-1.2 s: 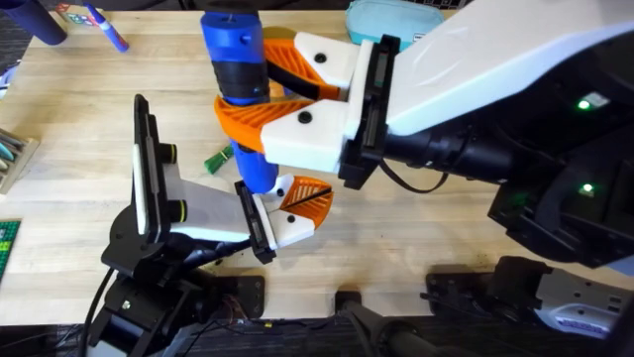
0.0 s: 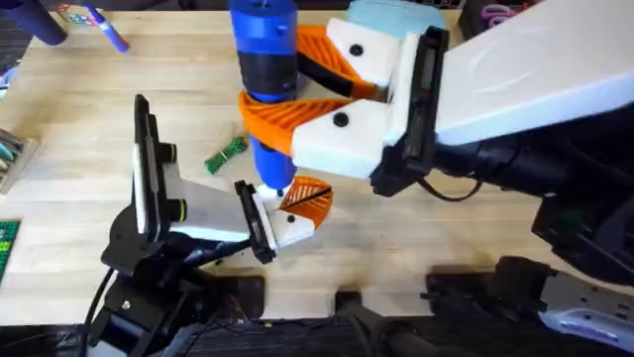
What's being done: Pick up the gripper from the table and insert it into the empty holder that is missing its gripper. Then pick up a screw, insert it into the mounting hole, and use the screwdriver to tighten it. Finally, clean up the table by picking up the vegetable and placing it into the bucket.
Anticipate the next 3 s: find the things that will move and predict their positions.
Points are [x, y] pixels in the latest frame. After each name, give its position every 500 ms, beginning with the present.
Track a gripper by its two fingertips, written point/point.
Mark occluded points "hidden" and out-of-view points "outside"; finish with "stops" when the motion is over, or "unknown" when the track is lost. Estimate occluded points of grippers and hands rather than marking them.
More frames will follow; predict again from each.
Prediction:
blue electric screwdriver: [268, 88] [268, 96] [266, 96] [268, 98] [270, 100] [270, 95] [270, 68]
right gripper: [241, 94]/[252, 55] [241, 102]/[251, 63] [239, 102]/[249, 64] [241, 102]/[251, 66] [242, 102]/[253, 67] [242, 97]/[253, 61] [239, 68]/[253, 31]

